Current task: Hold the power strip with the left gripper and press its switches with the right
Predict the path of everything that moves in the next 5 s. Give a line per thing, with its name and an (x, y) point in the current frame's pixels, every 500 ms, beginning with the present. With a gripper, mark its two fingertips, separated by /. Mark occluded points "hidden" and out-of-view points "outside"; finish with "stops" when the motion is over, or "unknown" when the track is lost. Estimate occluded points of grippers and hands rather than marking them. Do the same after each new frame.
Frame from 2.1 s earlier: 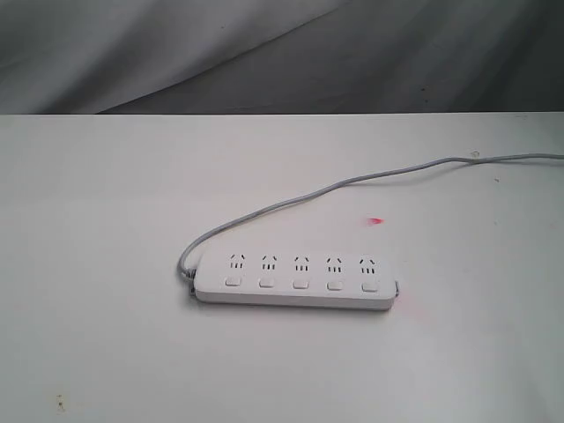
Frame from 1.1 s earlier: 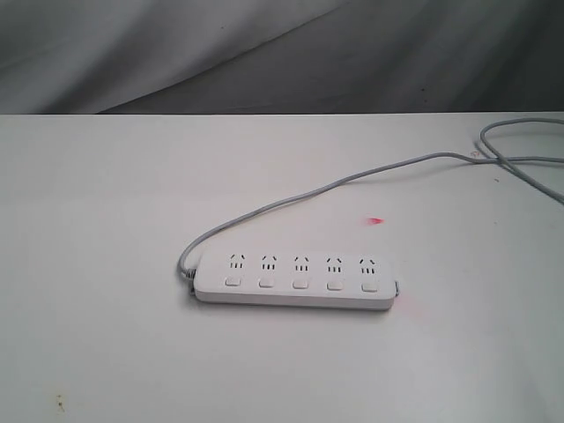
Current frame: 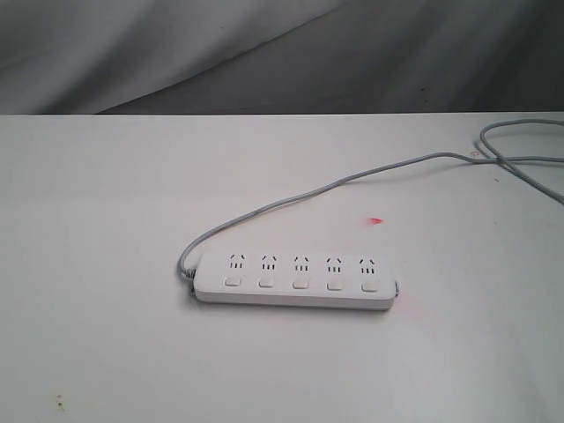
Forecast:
robot's left gripper: outside outside outside outside (42, 133)/(42, 134) (92, 152)/(92, 152) (133, 168)/(130, 219) (188, 207)/(171, 264) (206, 228)/(195, 280) (207, 234)/(203, 284) (207, 241)/(204, 278)

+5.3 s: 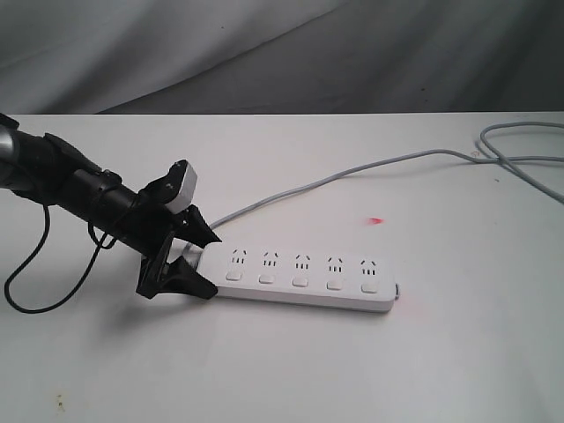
robot's right gripper: outside outside outside outside outside outside (494, 30)/(494, 30) (426, 56)/(429, 49) (335, 133)/(355, 93) (301, 170)/(322, 129) (270, 187)/(288, 141)

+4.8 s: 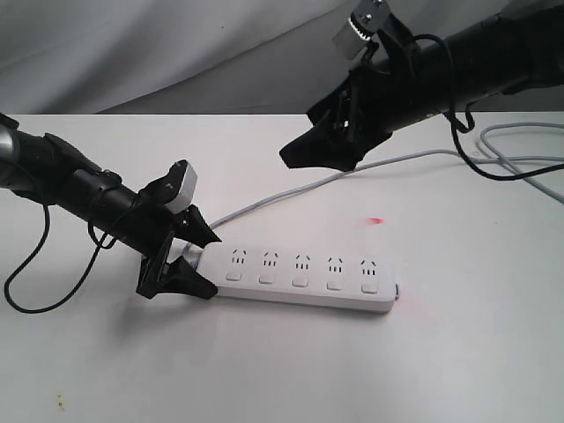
robot's right gripper: (287, 161)/(309, 120) (259, 222)/(273, 174) (239, 256)/(250, 204) (228, 258)/(241, 207) (231, 267)/(243, 217) (232, 271)/(245, 221) (232, 274)/(248, 227) (236, 275)/(252, 229) (240, 259)/(254, 210) (271, 209)/(284, 164) (253, 256)/(262, 207)

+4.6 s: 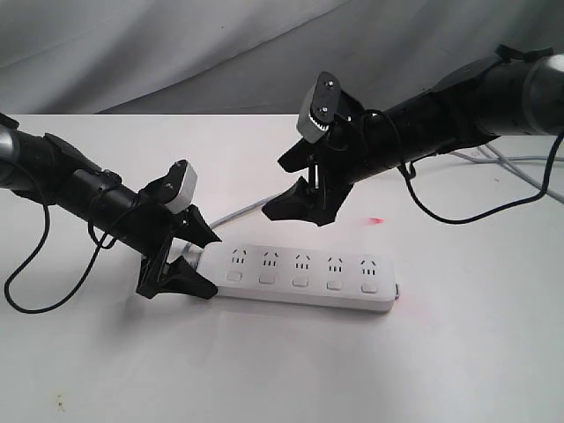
robot's right gripper: (270, 212)/(282, 166) (255, 258)/(264, 210) (264, 275)/(273, 228) (265, 274)/(276, 229) (269, 281)/(284, 238) (276, 279)/(290, 238) (274, 235)/(286, 186) (300, 233)/(311, 187) (299, 256)/(311, 209) (299, 267)/(310, 221) (299, 272)/(311, 226)

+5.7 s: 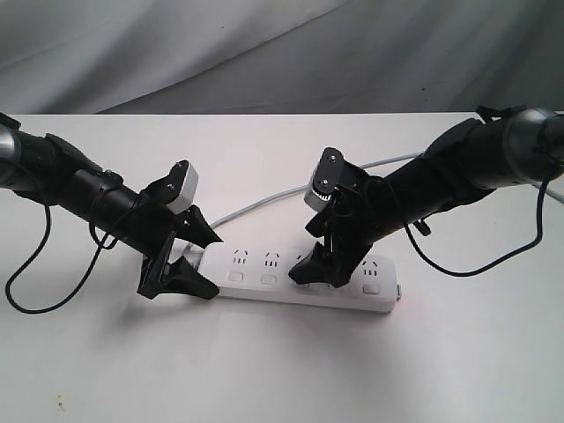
robot's right gripper: (301, 277)/(314, 233) (298, 279)/(314, 237) (313, 235)/(327, 191) (331, 259)/(343, 214) (336, 261)/(350, 214) (332, 279)/(344, 234) (328, 287)/(343, 246) (343, 279)/(359, 240) (337, 285)/(352, 244) (330, 276)/(344, 231) (368, 249)/(384, 203)

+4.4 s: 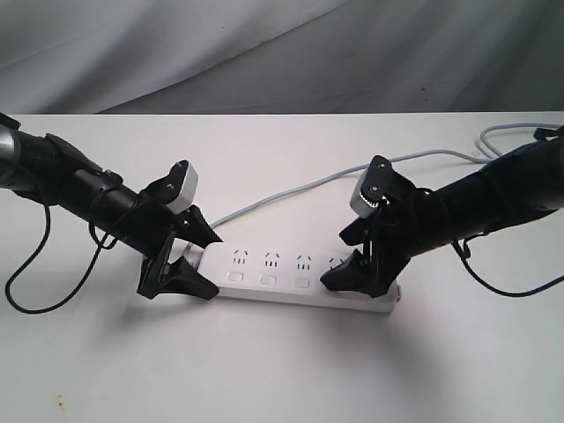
robot's right gripper: (329, 282)/(344, 240) (359, 239)/(374, 193) (370, 263)/(385, 217) (371, 280)/(387, 237) (366, 287)/(384, 249) (368, 287)/(387, 251) (373, 289)/(394, 255) (386, 280)/(407, 241) (376, 192)/(403, 145) (420, 76)/(475, 17) outside

